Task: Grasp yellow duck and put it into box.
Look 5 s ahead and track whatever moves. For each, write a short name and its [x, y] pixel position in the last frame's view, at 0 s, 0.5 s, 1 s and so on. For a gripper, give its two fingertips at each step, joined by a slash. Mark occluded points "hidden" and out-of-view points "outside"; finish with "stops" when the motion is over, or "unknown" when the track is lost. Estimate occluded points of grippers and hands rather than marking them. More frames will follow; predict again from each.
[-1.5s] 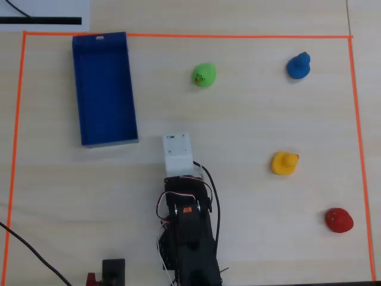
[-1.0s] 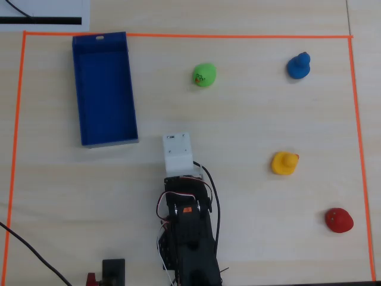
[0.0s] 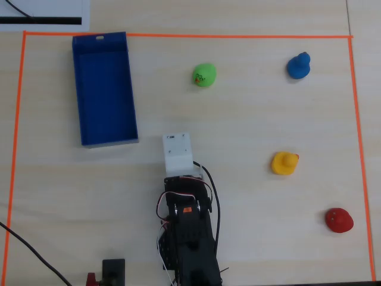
gripper: [182, 177]/[182, 177] [182, 177]/[182, 177] [182, 177]/[182, 177] [182, 177]/[182, 177] [188, 169]/[182, 169] [223, 124]/[206, 119] [294, 142]/[281, 130] [304, 161]/[290, 147] [291, 166]/[276, 152] [299, 160]/[296, 158] [297, 153]/[295, 150]

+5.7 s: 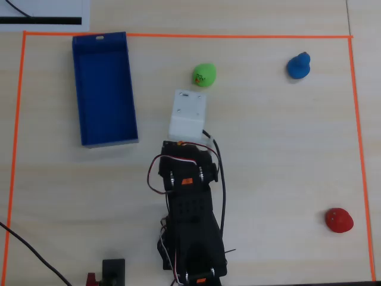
yellow rubber duck: [185, 154] hidden hidden hidden [104, 89] stops
gripper: [185, 147]/[181, 146] [129, 148]/[125, 148] [108, 121]/[104, 122] [102, 80]/[98, 80] [114, 76]/[98, 77] [113, 63]/[107, 63] [167, 79]/[167, 79] [185, 170]/[185, 170] [182, 178]/[182, 178] stops

